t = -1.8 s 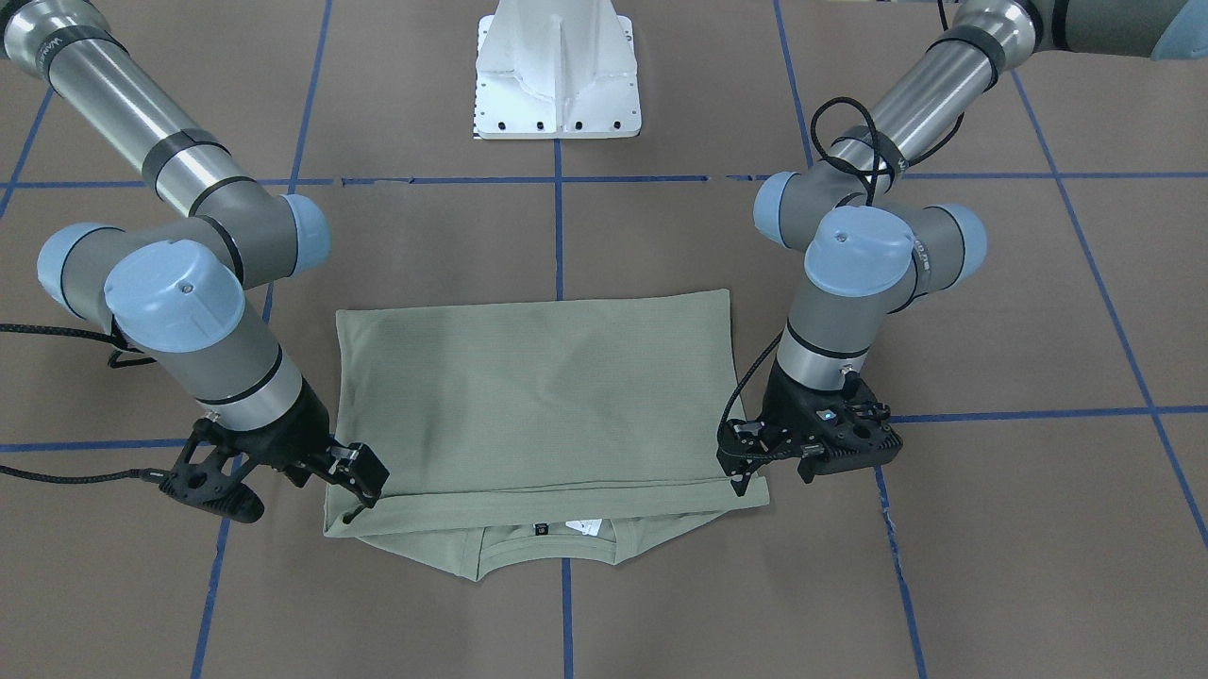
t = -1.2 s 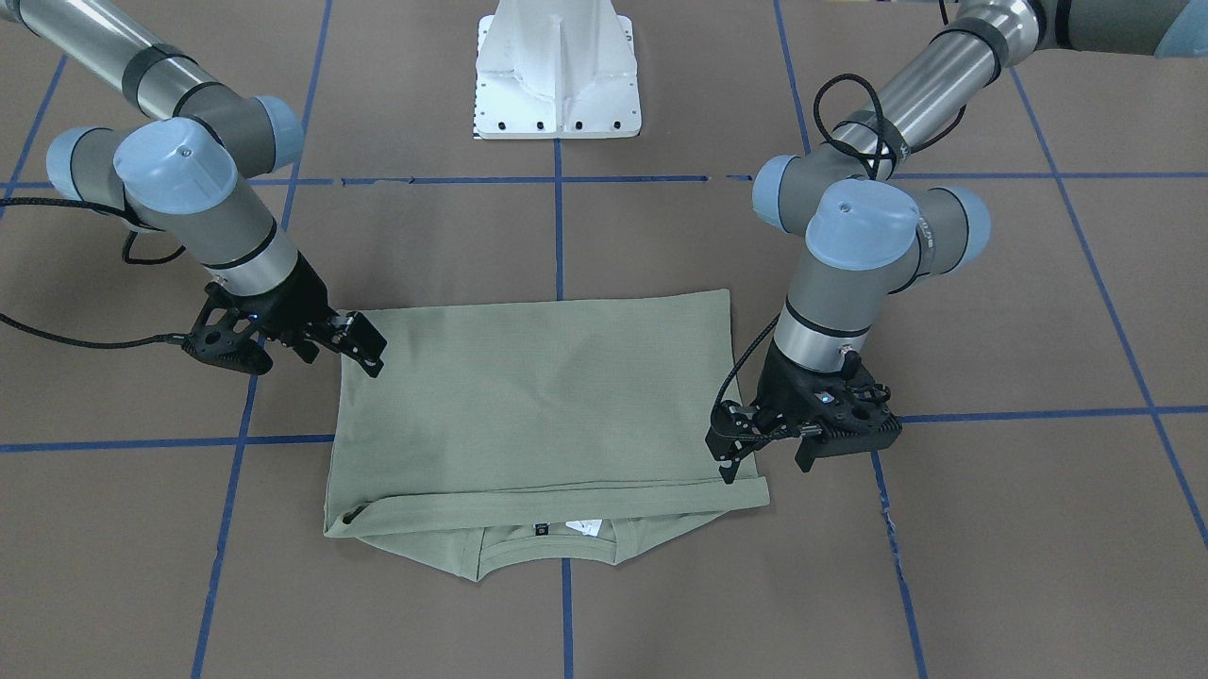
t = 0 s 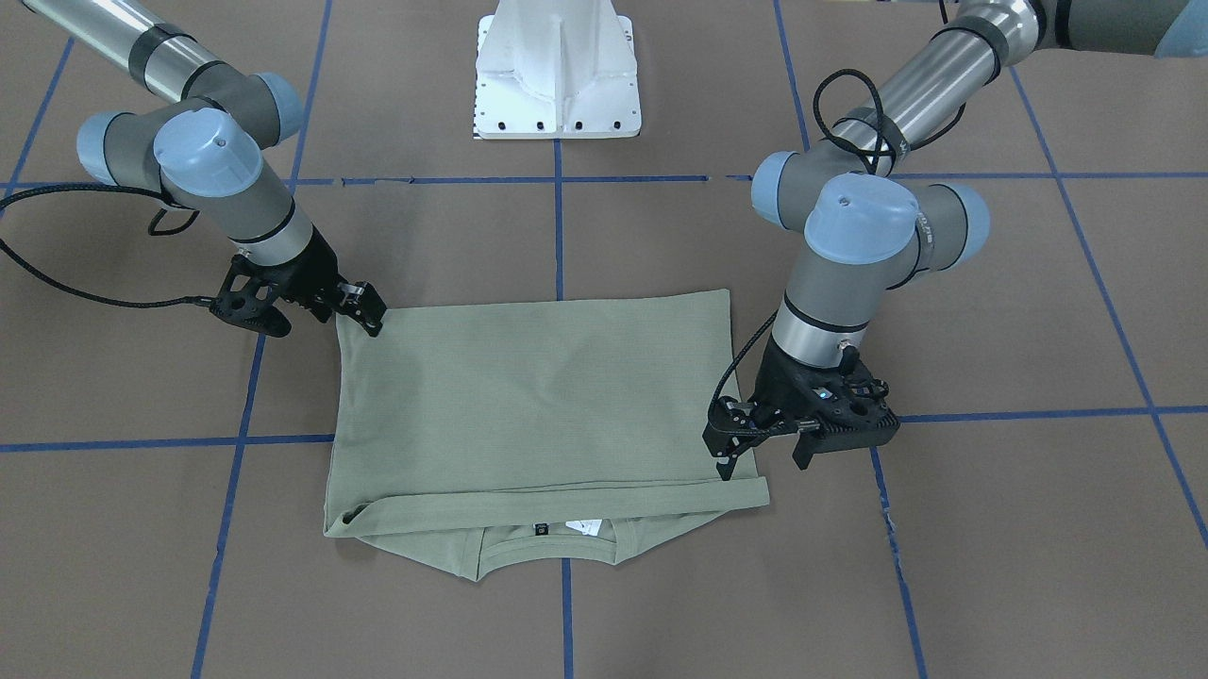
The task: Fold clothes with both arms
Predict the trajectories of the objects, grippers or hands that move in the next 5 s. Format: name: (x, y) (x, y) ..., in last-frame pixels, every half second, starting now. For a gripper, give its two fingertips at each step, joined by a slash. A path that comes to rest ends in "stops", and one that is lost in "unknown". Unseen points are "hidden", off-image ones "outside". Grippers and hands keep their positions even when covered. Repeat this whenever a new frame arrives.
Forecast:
green T-shirt: (540, 426) (512, 397) (485, 368) (457, 338) (444, 316) (432, 296) stops
robot's left gripper: (794, 465)/(724, 474) (794, 464)/(724, 473) (793, 464)/(723, 472) (786, 456)/(715, 464) (779, 448)/(709, 455) (737, 404)/(668, 405) (696, 311)/(637, 318) (655, 268)/(605, 283) (651, 258)/(606, 275) (646, 266)/(617, 277) (633, 276)/(631, 277)
robot's right gripper: (376, 331)/(327, 318) (358, 323)/(346, 320) (337, 281)/(335, 280) (330, 170)/(329, 170) (343, 103)/(341, 103) (357, 121)/(313, 121) (339, 172)/(283, 174) (332, 190)/(277, 192) stops

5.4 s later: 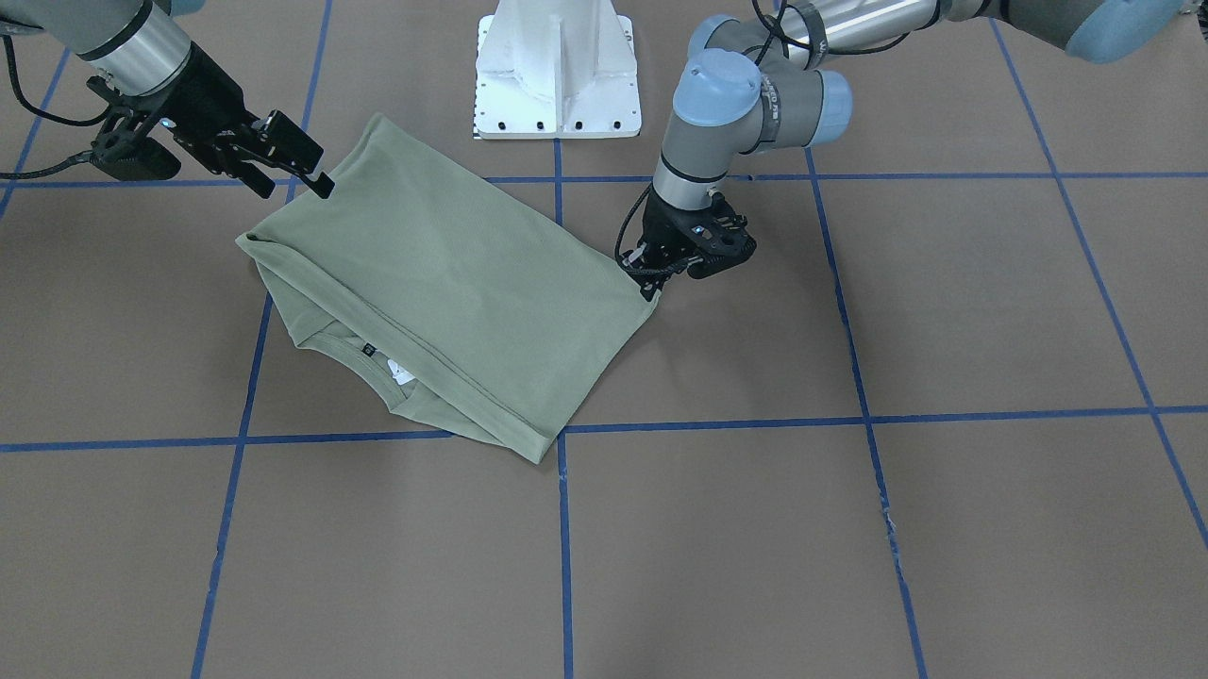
green T-shirt: (442, 304) (476, 340) (510, 376) (538, 405) stops
robot's left gripper: (650, 296)/(647, 297) (698, 363)/(695, 364) (695, 483)/(692, 484) (668, 562)/(664, 562) (685, 572)/(643, 577) (742, 556)/(664, 560) (794, 468)/(717, 467) (815, 396)/(737, 388) stops
robot's right gripper: (328, 193)/(274, 194) (329, 194)/(274, 194) (326, 197)/(271, 197) (322, 203)/(267, 202) (320, 210)/(266, 209) (322, 225)/(265, 224) (362, 256)/(298, 255) (462, 253)/(392, 257) (486, 242)/(422, 253) (482, 240)/(420, 251) (473, 238)/(412, 248)

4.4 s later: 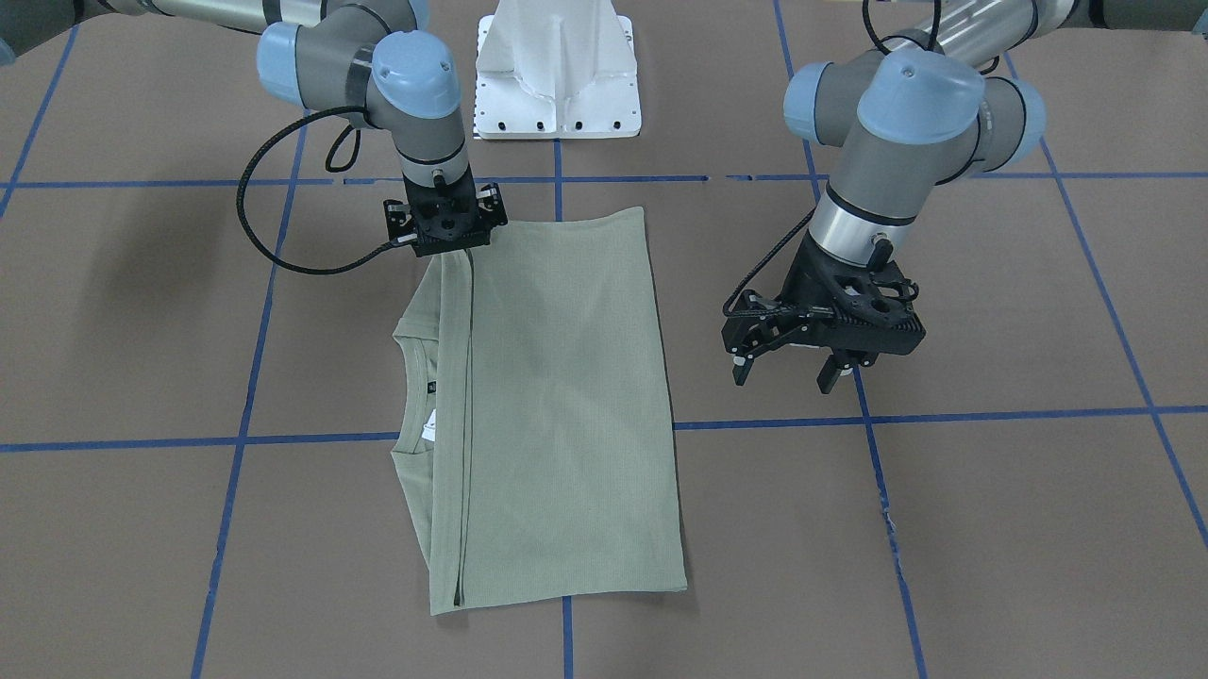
robot's right gripper: (483, 240)/(421, 252) (475, 238)/(414, 249) (460, 241)/(399, 250) (404, 250)/(340, 260) (389, 253)/(322, 266) (459, 288)/(392, 303) (463, 297)/(398, 311) (454, 298)/(391, 311) (451, 298)/(388, 311) (434, 302)/(370, 314) (390, 300)/(323, 311)

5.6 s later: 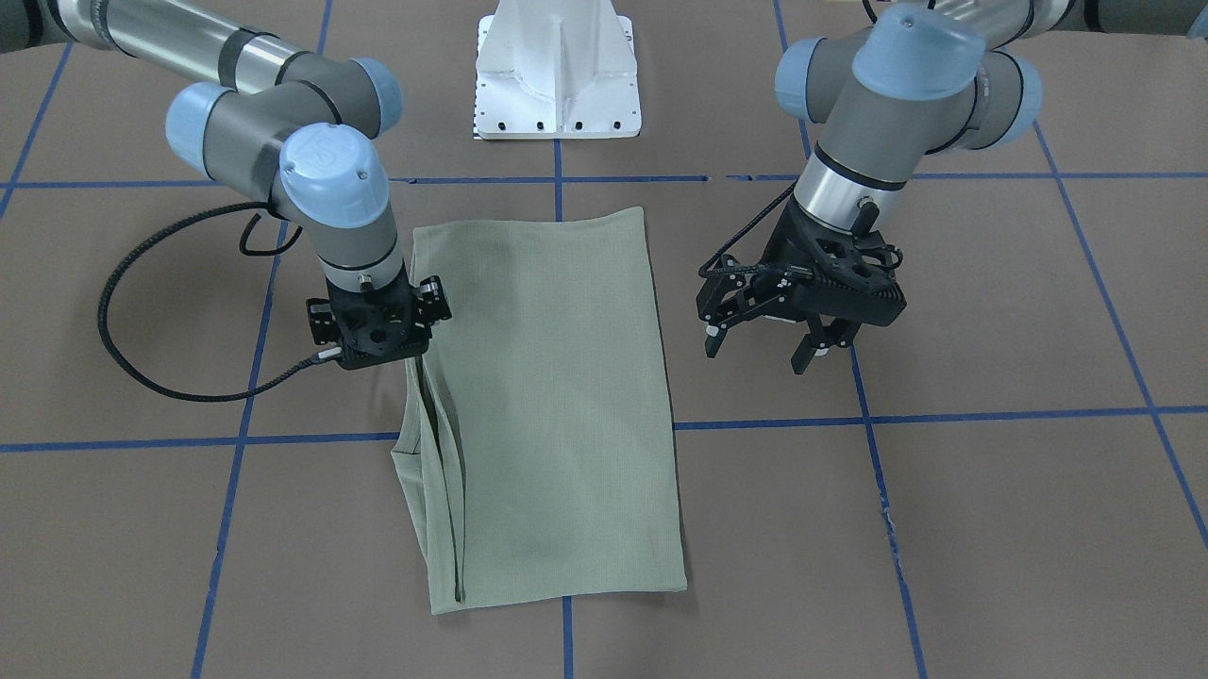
robot's left gripper: (791, 369)/(712, 353) (793, 367)/(713, 349) (793, 368)/(713, 351) (792, 369)/(711, 352) (788, 369)/(707, 351) (782, 363)/(703, 346) (692, 290)/(628, 286) (645, 232)/(592, 241) (655, 224)/(605, 239) (648, 220)/(605, 234) (639, 224)/(610, 233)
robot's right gripper: (426, 334)/(355, 349) (466, 396)/(396, 413) (451, 431)/(381, 449) (426, 449)/(353, 467) (375, 466)/(300, 487) (402, 459)/(325, 483) (384, 389)/(300, 411) (353, 290)/(270, 307) (358, 272)/(276, 287) stops

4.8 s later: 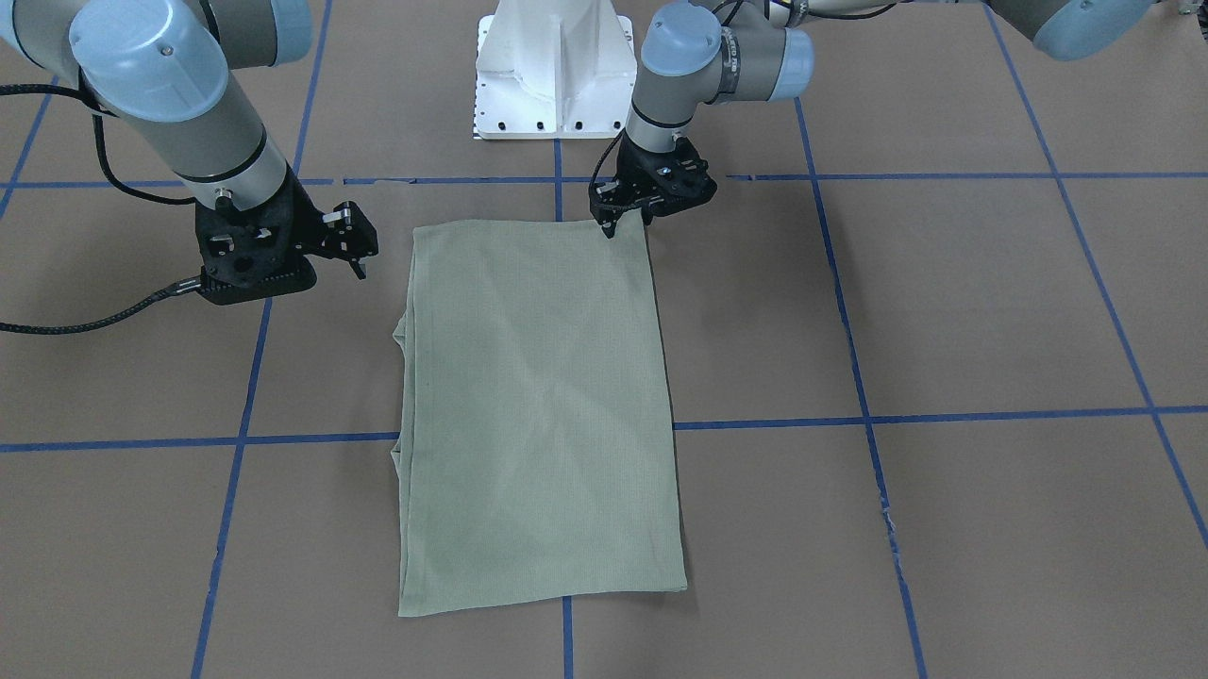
robot's left gripper: (643, 222)/(608, 234) (626, 227)/(620, 229) (618, 206)/(616, 207) (615, 195)/(613, 196) stops
robot's right gripper: (359, 273)/(279, 287) (360, 271)/(279, 286) (391, 250)/(314, 257) (461, 207)/(394, 202) (480, 199)/(420, 184) (475, 213)/(424, 186) (467, 226)/(419, 198) (469, 229)/(421, 201) (471, 228)/(423, 200) (461, 226)/(434, 209) (458, 221)/(444, 213)

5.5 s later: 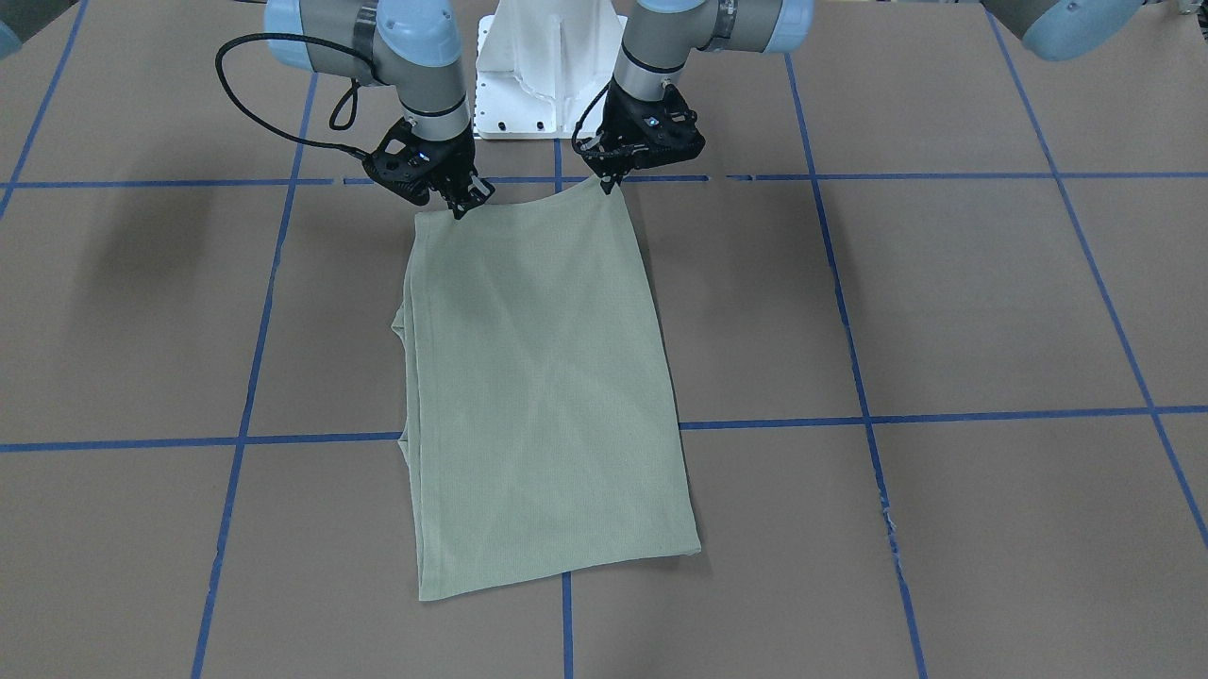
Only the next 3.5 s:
green T-shirt: (544, 390) (542, 371) (542, 350) (545, 326) (546, 342) (547, 376) (548, 387) (550, 395)
robot's left gripper: (609, 190)/(607, 191) (613, 187)/(610, 188) (616, 142)/(614, 143) (619, 124)/(616, 124) (618, 193)/(615, 194) (621, 276)/(618, 277) (628, 330)/(625, 331) (630, 383)/(627, 384)
robot's right gripper: (459, 214)/(458, 214) (462, 204)/(461, 203) (475, 147)/(473, 146) (466, 150)/(464, 149) (449, 227)/(448, 226) (447, 306)/(446, 306) (446, 366)/(445, 365) (454, 411)/(453, 410)

